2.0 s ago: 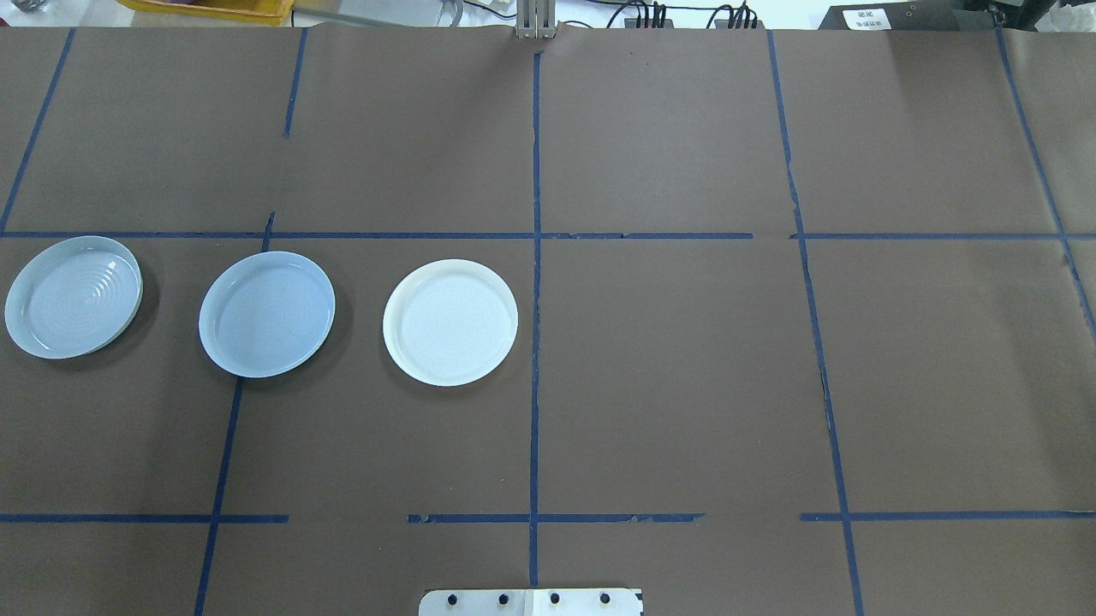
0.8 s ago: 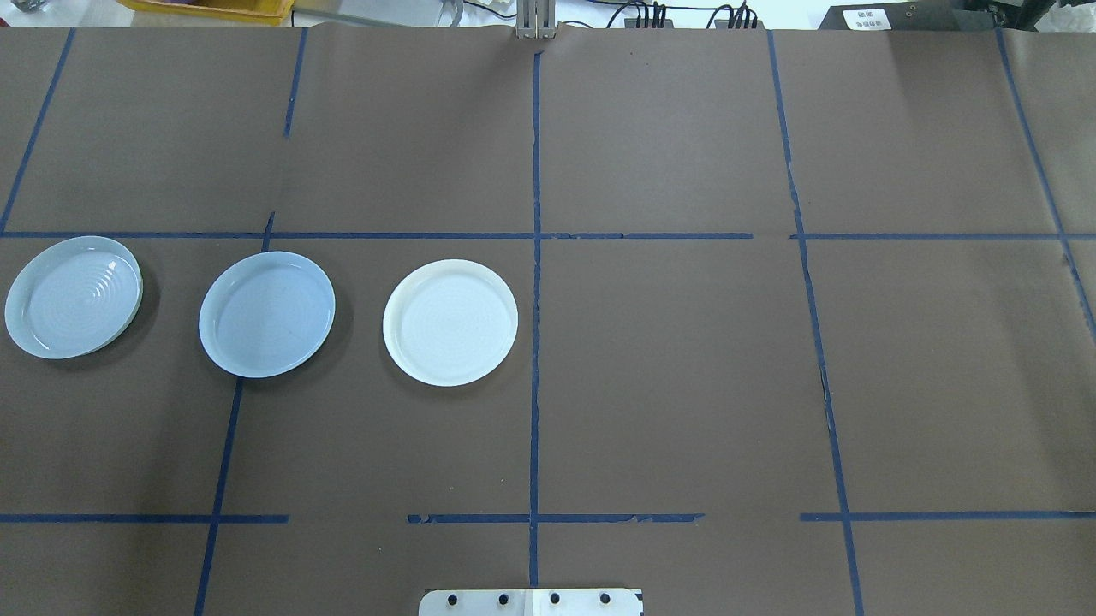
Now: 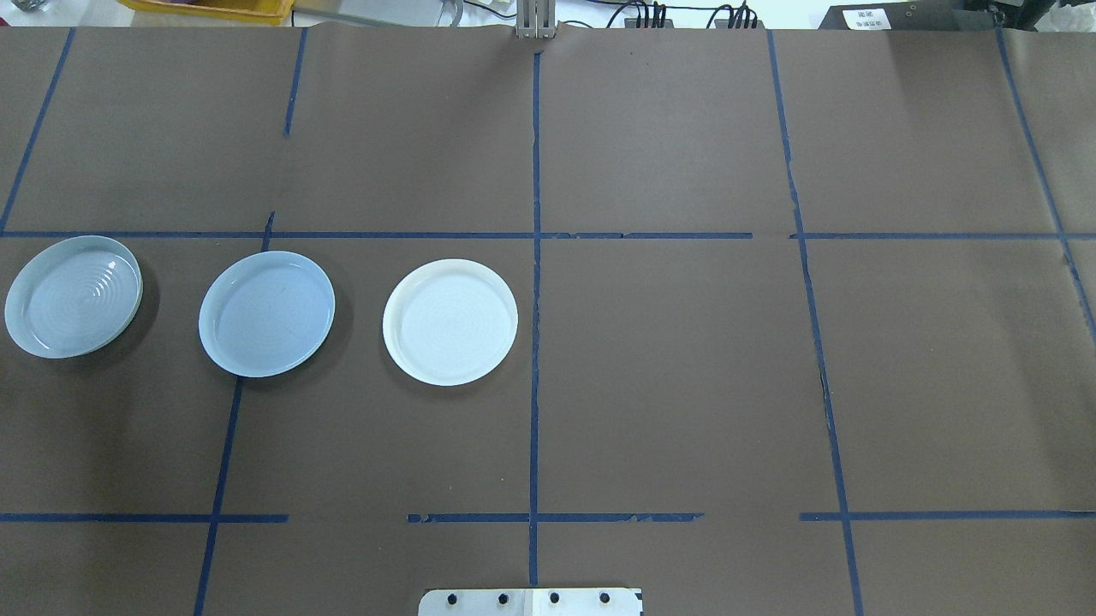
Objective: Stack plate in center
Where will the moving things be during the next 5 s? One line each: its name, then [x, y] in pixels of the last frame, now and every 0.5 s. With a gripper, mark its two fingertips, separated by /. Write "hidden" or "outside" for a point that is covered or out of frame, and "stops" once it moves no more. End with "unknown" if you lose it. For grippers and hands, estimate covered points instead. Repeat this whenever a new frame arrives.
glossy pale blue plate: [74, 298] [74, 298] [74, 298] [83, 295] [99, 288] [150, 256] [233, 289] [265, 306] [274, 311] stops
black robot gripper: outside [26, 293]/[0, 307] [33, 302]/[1, 316] [28, 301]/[15, 306] [42, 290]/[30, 295] [90, 269]/[80, 274] [175, 301]/[163, 307] [210, 303]/[176, 318] [276, 289]/[227, 317] [370, 301]/[314, 335] [418, 329]/[363, 363]

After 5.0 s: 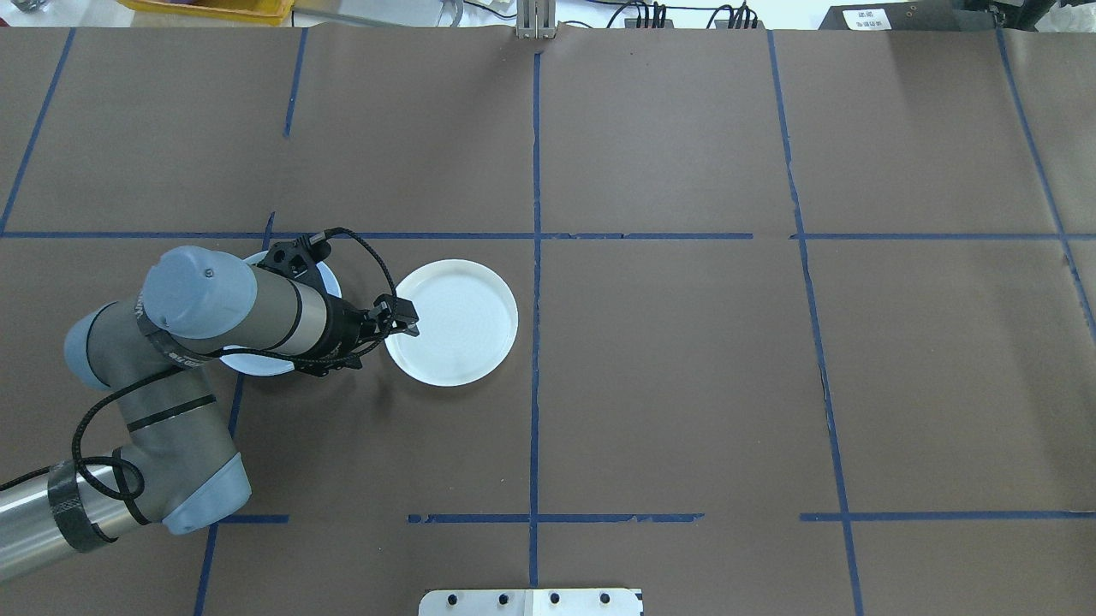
white plate: [450, 322] [450, 322] [450, 322] [459, 327] [407, 288] [298, 286] [266, 293] [270, 306] stops
black robot gripper: [418, 329]/[363, 363] [416, 343]/[385, 363] [413, 348]/[394, 361] [406, 349]/[399, 354] [347, 300]/[340, 305] [237, 287]/[227, 292] [205, 291]/[194, 296] [208, 291]/[176, 299] [119, 245]/[63, 252] outside outside

